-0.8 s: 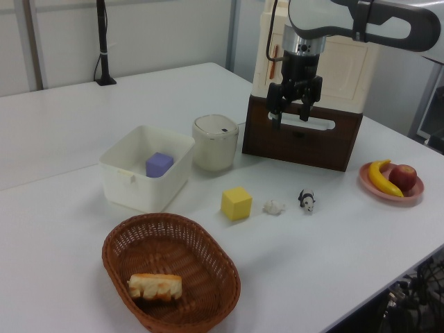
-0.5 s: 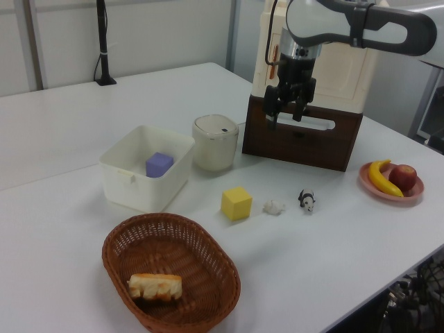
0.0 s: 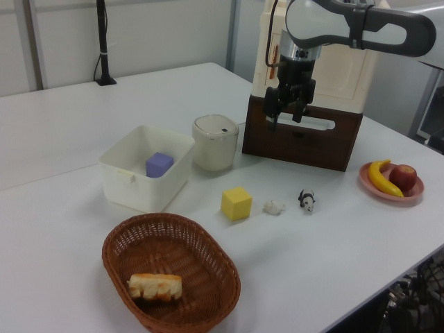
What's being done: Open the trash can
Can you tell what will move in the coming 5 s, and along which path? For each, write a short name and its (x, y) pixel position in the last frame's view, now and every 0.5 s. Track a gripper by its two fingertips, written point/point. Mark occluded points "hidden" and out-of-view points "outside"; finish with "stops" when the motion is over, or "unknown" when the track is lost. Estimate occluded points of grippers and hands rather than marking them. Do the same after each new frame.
small white lidded trash can: (215, 142) (215, 142) (215, 142) (215, 142) (215, 142) (215, 142) (215, 142) (215, 142) (215, 142) (215, 138) (214, 133)
gripper: (295, 122)/(272, 130) (295, 122)/(272, 131) (257, 117)/(251, 119) (220, 116)/(219, 116) (219, 111)/(219, 111) (223, 115)/(222, 115) (225, 121)/(225, 121) (226, 126)/(226, 126) (227, 129)/(226, 129) (230, 113)/(229, 113) (275, 117)/(252, 120)

